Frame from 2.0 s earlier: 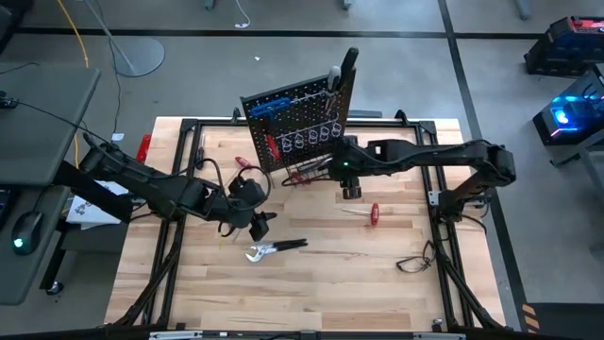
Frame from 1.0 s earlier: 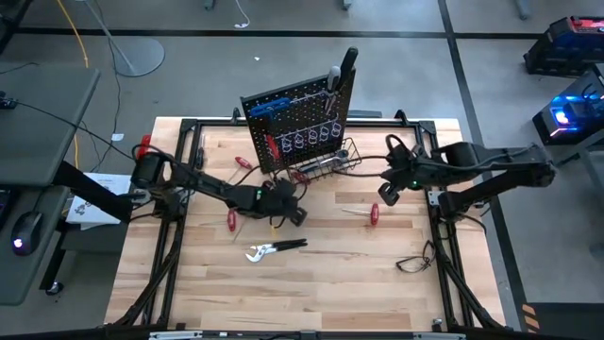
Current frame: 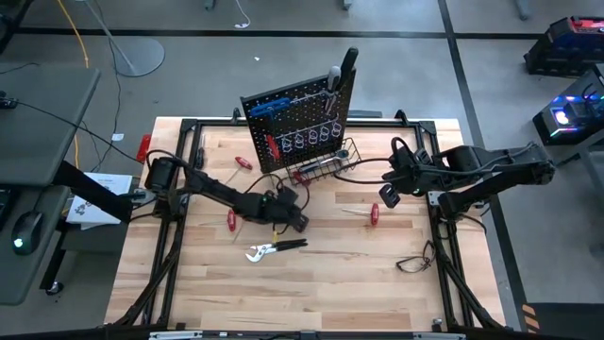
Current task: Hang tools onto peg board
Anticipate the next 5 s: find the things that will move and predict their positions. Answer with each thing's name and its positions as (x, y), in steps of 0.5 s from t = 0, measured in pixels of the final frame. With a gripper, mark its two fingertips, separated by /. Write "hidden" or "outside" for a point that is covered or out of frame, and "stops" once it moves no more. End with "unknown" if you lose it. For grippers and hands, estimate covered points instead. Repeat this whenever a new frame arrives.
red T-handle hex key: (241, 166) (241, 166) (241, 166) hidden (238, 170) hidden hidden (238, 193) stops
robot's left gripper: (295, 214)/(295, 214) (287, 212)/(287, 212) (261, 188)/(261, 188) (240, 169)/(240, 169) (247, 159)/(247, 159) (242, 158)/(242, 158) (257, 193)/(257, 193) (243, 192)/(243, 192) (230, 189)/(237, 196) (229, 195)/(235, 201) (237, 187)/(237, 187)
robot's right gripper: (383, 177)/(383, 177) (363, 203)/(363, 203) (341, 207)/(341, 207) (341, 204)/(341, 204) (341, 205)/(341, 205) (341, 207)/(341, 207) (341, 208)/(341, 208) (341, 208)/(341, 208) (341, 212)/(341, 212) stops

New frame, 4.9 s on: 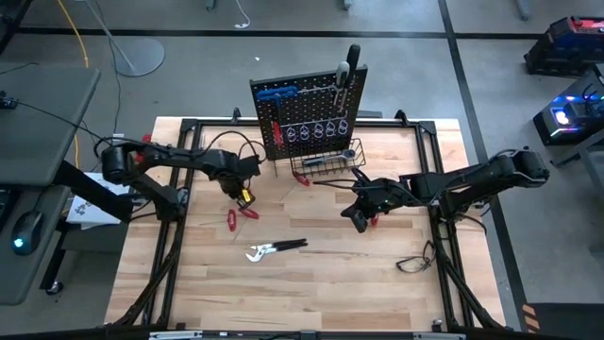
red T-handle hex key: (240, 195) (240, 195) (240, 195) (240, 195) (245, 195) (257, 192) (257, 194) (257, 195) (295, 216) (327, 227) (328, 230)
robot's left gripper: (236, 192)/(236, 192) (240, 184)/(240, 184) (236, 191)/(238, 194) (234, 190)/(236, 202) (236, 200)/(236, 200) (254, 189)/(254, 189) (258, 192)/(258, 192) (248, 188)/(248, 188) (282, 212)/(282, 212) (289, 201)/(289, 201) (269, 182)/(269, 182)
robot's right gripper: (341, 214)/(341, 214) (342, 214)/(342, 214) (342, 215)/(342, 215) (342, 215)/(342, 215) (342, 215)/(342, 215) (342, 217)/(342, 217) (335, 216)/(335, 216) (329, 204)/(329, 204) (332, 213)/(332, 213) (321, 222)/(321, 222) (318, 232)/(320, 221)

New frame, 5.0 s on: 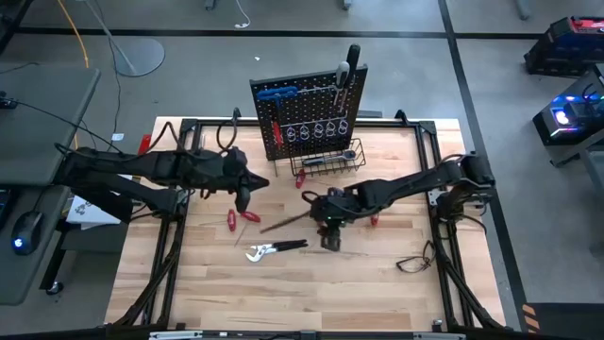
red T-handle hex key: (328, 230) (331, 231) hidden hidden hidden (325, 219) (321, 185) (311, 157) (305, 150) (304, 146) (302, 145)
robot's left gripper: (269, 182)/(269, 182) (276, 192)/(276, 192) (277, 195)/(277, 195) (277, 195)/(277, 195) (277, 195)/(277, 195) (279, 186)/(279, 186) (280, 175)/(280, 175) (286, 159)/(287, 161) (286, 146)/(290, 162) (302, 139)/(309, 155) (309, 133)/(314, 142)
robot's right gripper: (318, 232)/(320, 221) (325, 233)/(339, 236) (318, 233)/(329, 241) (323, 241)/(332, 246) (339, 241)/(339, 241) (337, 232)/(337, 232) (336, 197)/(336, 197) (310, 165)/(310, 165) (306, 161)/(306, 161) (305, 157)/(305, 157) (306, 155)/(306, 155)

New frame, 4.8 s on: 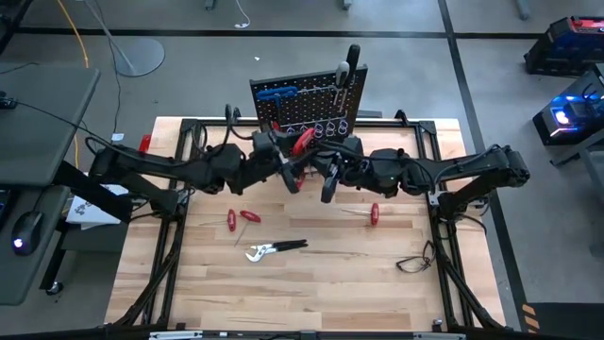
red T-handle hex key: (303, 146) (300, 142) (288, 142) (286, 133) (284, 124) (287, 131) (297, 152) (298, 161) stops
robot's left gripper: (309, 132)/(318, 148) (310, 137)/(311, 138) (298, 139)/(298, 139) (292, 140)/(292, 140) (295, 121)/(295, 121) (296, 122)/(296, 122) (311, 155)/(311, 155) (312, 162)/(312, 162) stops
robot's right gripper: (305, 155)/(305, 155) (305, 157)/(305, 157) (316, 163)/(321, 152) (328, 175)/(334, 162) (330, 174)/(337, 162) (331, 171)/(339, 159) (322, 172)/(324, 158) (316, 164)/(316, 151) (303, 170)/(302, 157) (299, 164)/(299, 155) (297, 163)/(297, 160)

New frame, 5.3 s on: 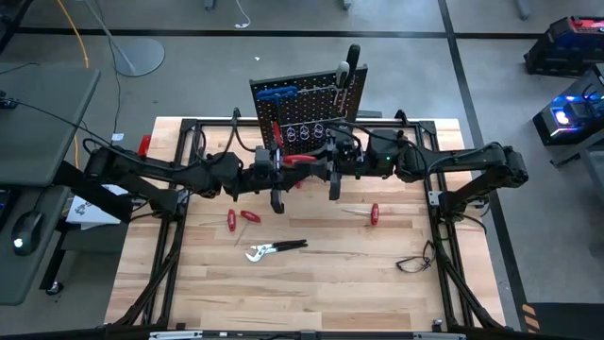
red T-handle hex key: (300, 162) (303, 147) (304, 134) (302, 128) (300, 121) (296, 123) (289, 138) stops
robot's left gripper: (313, 168)/(313, 168) (286, 182)/(287, 187) (265, 166)/(265, 166) (262, 163)/(262, 163) (263, 167)/(263, 167) (263, 166)/(263, 166) (263, 166)/(263, 166) (264, 173)/(264, 173) (281, 203)/(281, 203) (291, 212)/(291, 212) (291, 207)/(291, 207)
robot's right gripper: (297, 163)/(297, 161) (300, 153)/(301, 151) (308, 118)/(310, 117) (303, 114)/(306, 113) (298, 111)/(300, 110) (295, 117)/(297, 116) (289, 123)/(301, 117) (307, 157)/(319, 148) (357, 216)/(364, 204) (364, 222)/(367, 209) (368, 219)/(369, 213)

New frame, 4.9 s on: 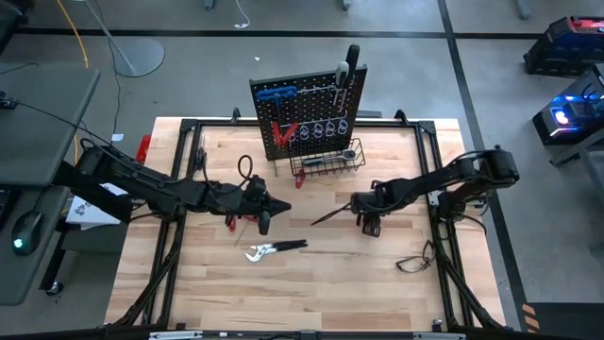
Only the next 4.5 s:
red T-handle hex key: (370, 213) hidden (335, 202) (323, 165) (299, 168) (294, 169) (291, 181) (289, 200) (291, 239) (294, 282)
robot's left gripper: (291, 207)/(291, 207) (294, 211)/(294, 211) (300, 192)/(301, 196) (297, 139)/(300, 156) (298, 139)/(299, 157) (299, 145)/(299, 151) (300, 145)/(300, 145) (297, 137)/(297, 137) (296, 149)/(296, 149) (285, 213)/(285, 213)
robot's right gripper: (367, 218)/(369, 208) (364, 224)/(364, 224) (327, 191)/(327, 191) (320, 148)/(320, 148) (293, 160)/(293, 160) (289, 157)/(289, 157) (289, 155)/(289, 154) (294, 156)/(300, 142) (301, 164)/(307, 150) (323, 207)/(328, 194)

